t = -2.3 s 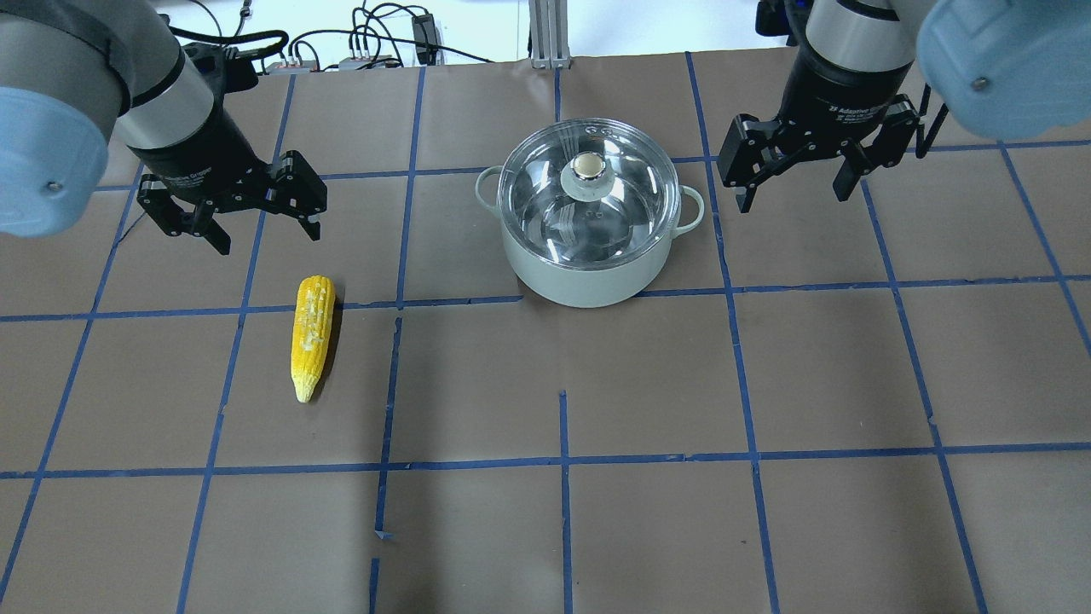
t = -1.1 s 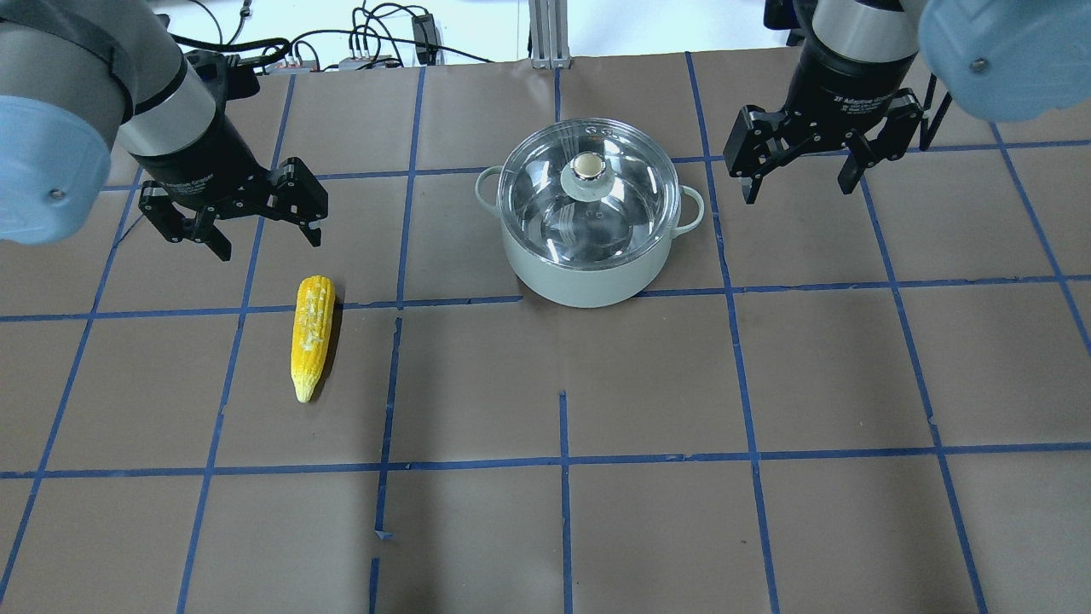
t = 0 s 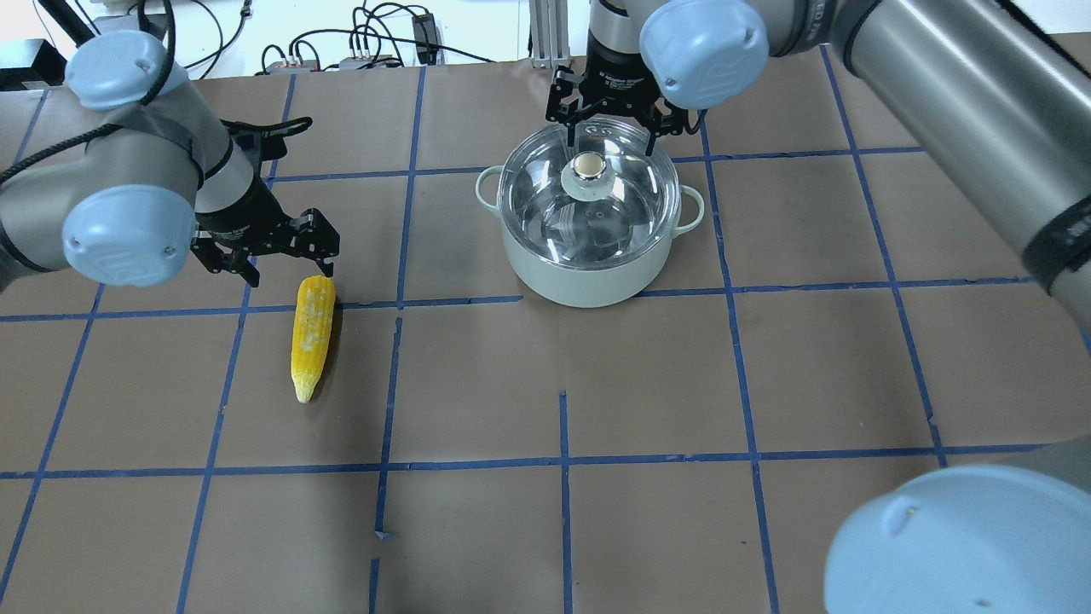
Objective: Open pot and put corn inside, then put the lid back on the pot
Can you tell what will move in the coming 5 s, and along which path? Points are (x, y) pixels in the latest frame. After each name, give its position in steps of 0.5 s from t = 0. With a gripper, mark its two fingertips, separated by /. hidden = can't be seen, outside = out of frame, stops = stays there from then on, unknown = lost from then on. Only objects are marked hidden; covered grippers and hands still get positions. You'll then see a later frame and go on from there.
yellow corn cob: (312, 336) (312, 336) (312, 336) (310, 339) (305, 342) (289, 331) (262, 297) (253, 251) (255, 240) (256, 238) (303, 235)
glass pot lid: (588, 191) (588, 191) (588, 191) (586, 188) (583, 180) (604, 150) (696, 122) (840, 132) (873, 163) (878, 172) (877, 172)
robot's left gripper: (258, 281)/(326, 271) (285, 289)/(346, 282) (289, 311)/(347, 306) (281, 311)/(336, 308) (290, 308)/(321, 306) (279, 295)/(292, 294) (249, 251)/(263, 249) (242, 214)/(257, 211) (244, 205)/(259, 202) (245, 202)/(260, 199) (266, 201)/(281, 198)
robot's right gripper: (577, 144)/(647, 152) (569, 161)/(635, 169) (552, 171)/(617, 180) (562, 175)/(603, 180) (564, 164)/(600, 169) (587, 125)/(625, 129) (706, 94)/(745, 95) (833, 112)/(872, 110) (863, 151)/(900, 151) stops

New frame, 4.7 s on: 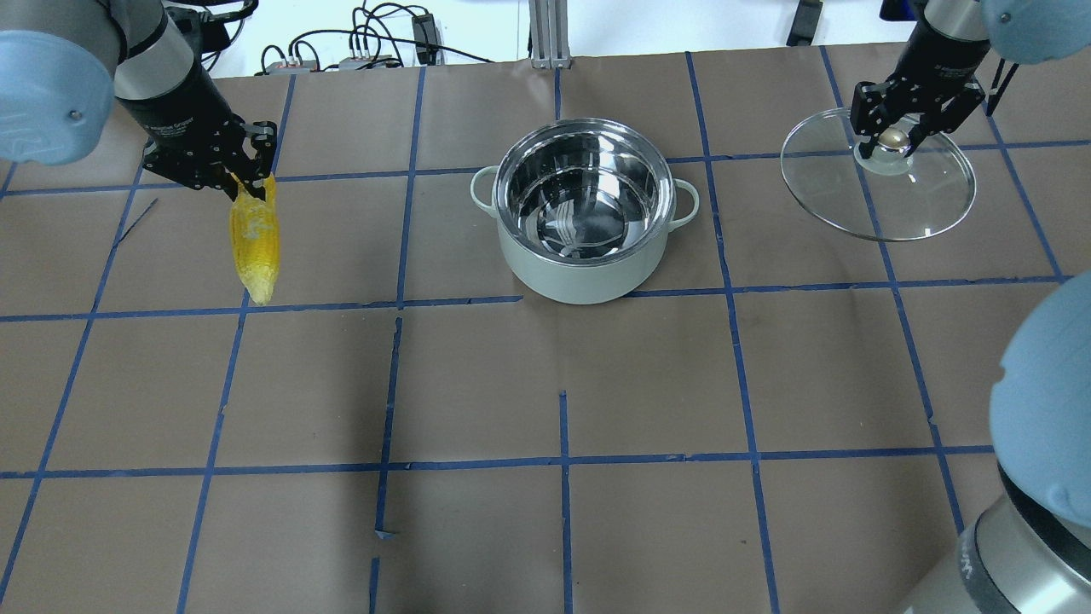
yellow corn cob: (256, 237) (330, 234) (487, 198) (575, 170) (586, 184) (581, 206) stops
glass pot lid: (878, 172) (876, 172) (876, 172) (875, 171) (875, 170) (876, 164) (866, 140) (765, 145) (684, 159) (629, 170) (600, 179)
robot's left gripper: (247, 202)/(262, 199) (305, 199)/(321, 195) (470, 157)/(485, 154) (558, 133)/(572, 131) (571, 147)/(585, 146) (543, 149)/(606, 145) (509, 112)/(577, 104) (444, 90)/(514, 81) (350, 55)/(422, 49) (272, 40)/(339, 27) (281, 53)/(343, 40)
robot's right gripper: (865, 155)/(902, 155) (863, 156)/(900, 155) (863, 155)/(900, 155) (863, 154)/(900, 153) (862, 154)/(899, 153) (864, 147)/(901, 146) (829, 118)/(869, 117) (743, 125)/(784, 125) (672, 139)/(713, 140) (583, 155)/(621, 158) (559, 168)/(595, 172)

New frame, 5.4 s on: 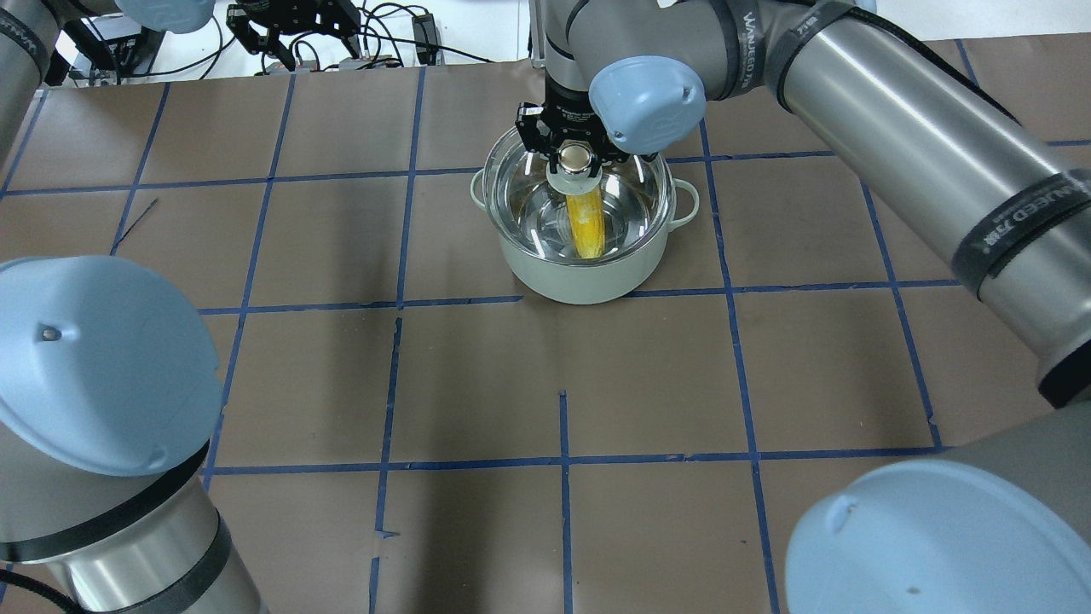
robot's left gripper: (293, 64)/(352, 52) (268, 44)/(333, 33) (204, 99)/(286, 87) (193, 145)/(279, 133) (198, 146)/(284, 134) (180, 111)/(265, 99) (203, 118)/(280, 107) (193, 94)/(274, 83) (152, 115)/(245, 104) (114, 188)/(217, 174) (168, 230)/(259, 219)
robot's right gripper: (557, 170)/(593, 174) (560, 174)/(596, 178) (561, 172)/(597, 176) (562, 170)/(598, 175) (566, 169)/(601, 173) (565, 170)/(600, 175) (549, 158)/(611, 167) (547, 142)/(613, 151) (563, 134)/(605, 136) (572, 138)/(594, 139) (565, 108)/(604, 108)

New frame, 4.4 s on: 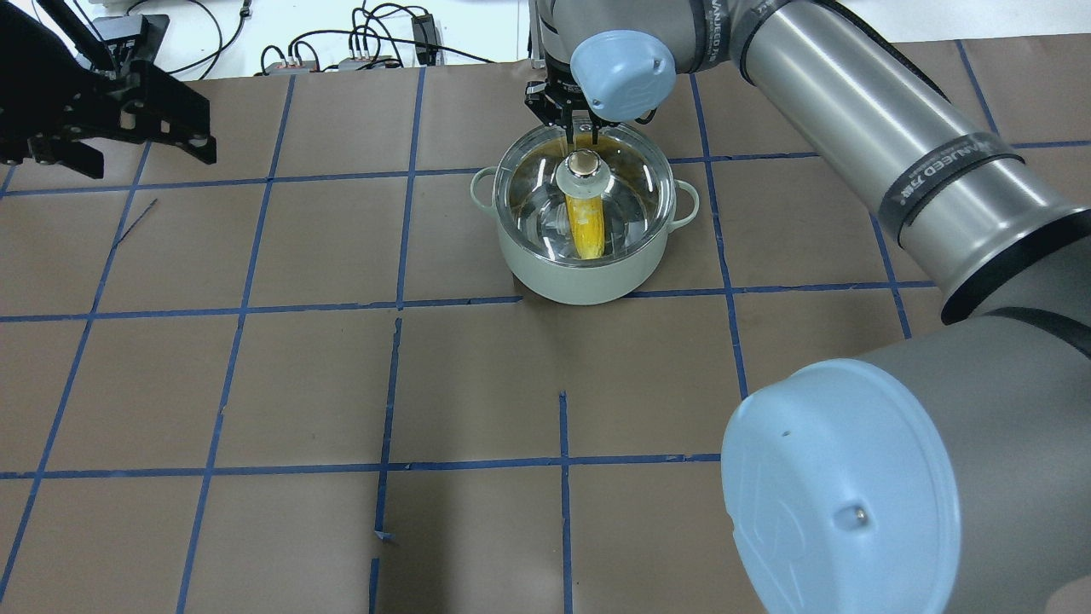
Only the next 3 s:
robot's left gripper: (113, 167)/(215, 154) (167, 232)/(259, 220) (176, 208)/(263, 200) (208, 184)/(286, 175) (230, 169)/(302, 160) (228, 159)/(300, 149) (237, 165)/(308, 153)
robot's right gripper: (573, 140)/(595, 140) (563, 111)/(595, 112) (605, 106)/(675, 98) (695, 145)/(776, 130) (721, 194)/(801, 178) (732, 194)/(815, 178) (736, 187)/(820, 173)

